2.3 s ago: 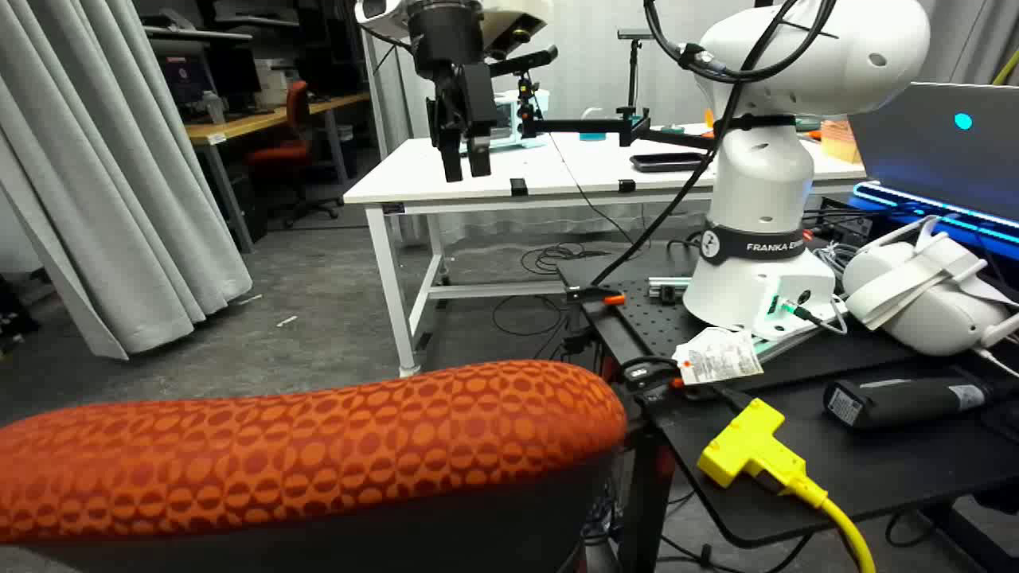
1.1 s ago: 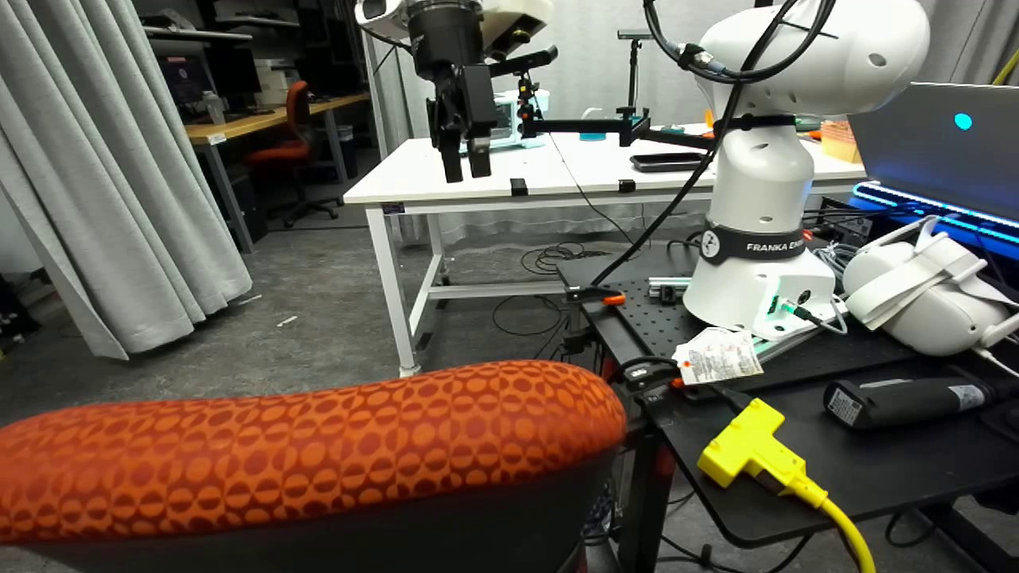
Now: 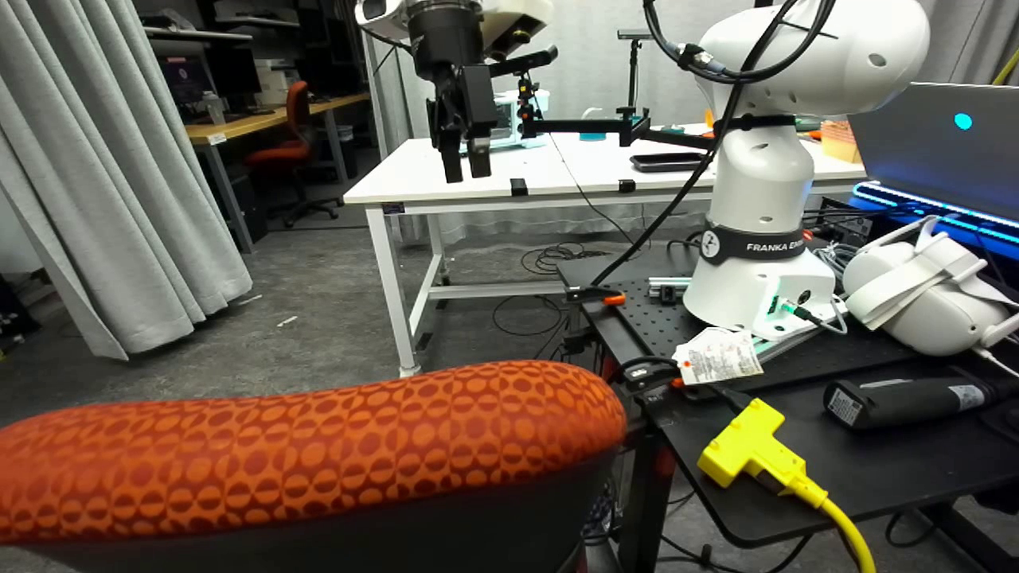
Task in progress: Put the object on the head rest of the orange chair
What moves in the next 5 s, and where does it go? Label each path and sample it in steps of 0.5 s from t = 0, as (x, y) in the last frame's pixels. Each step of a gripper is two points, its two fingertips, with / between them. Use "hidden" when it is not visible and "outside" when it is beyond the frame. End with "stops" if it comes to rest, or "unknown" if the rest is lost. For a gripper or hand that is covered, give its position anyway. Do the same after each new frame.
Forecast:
gripper: (455, 181)/(481, 178) (455, 181)/(481, 178) (455, 181)/(481, 178) (455, 181)/(480, 178) (398, 190)/(414, 201) (388, 262)/(400, 287) (391, 299)/(401, 326) (385, 301)/(395, 330) (418, 358)/(430, 390) (454, 388)/(464, 417) (437, 416)/(445, 441)

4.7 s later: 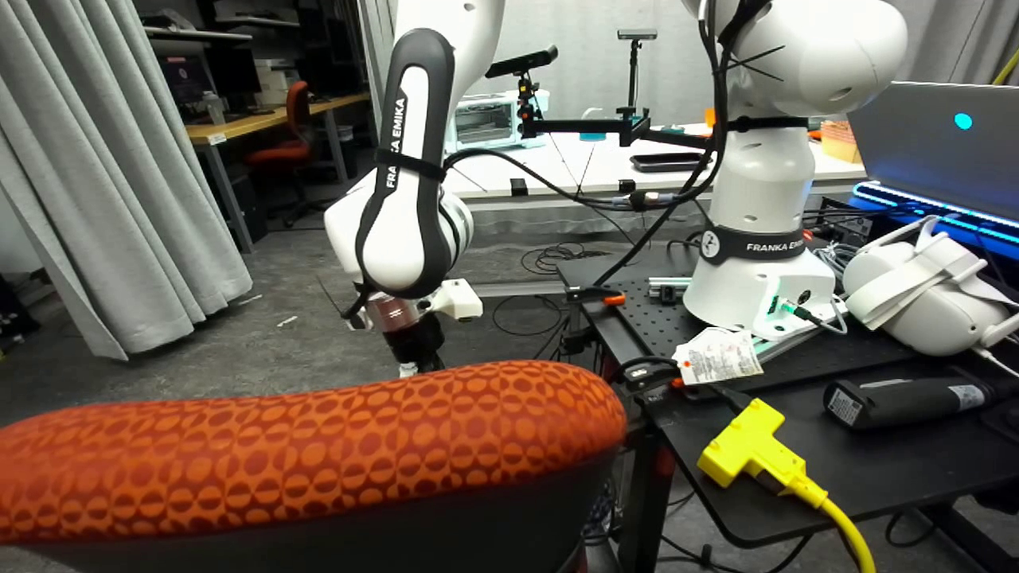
dark blue patterned fleece garment: hidden hidden hidden (459, 433) (417, 390) (354, 315) (262, 269) (206, 232) (191, 271) (213, 393) (246, 430)
gripper: (448, 398)/(457, 425) (430, 425)/(436, 443) (421, 407)/(421, 408) (420, 372)/(421, 373) (375, 300)/(376, 300) (252, 134)/(254, 136) outside outside stops

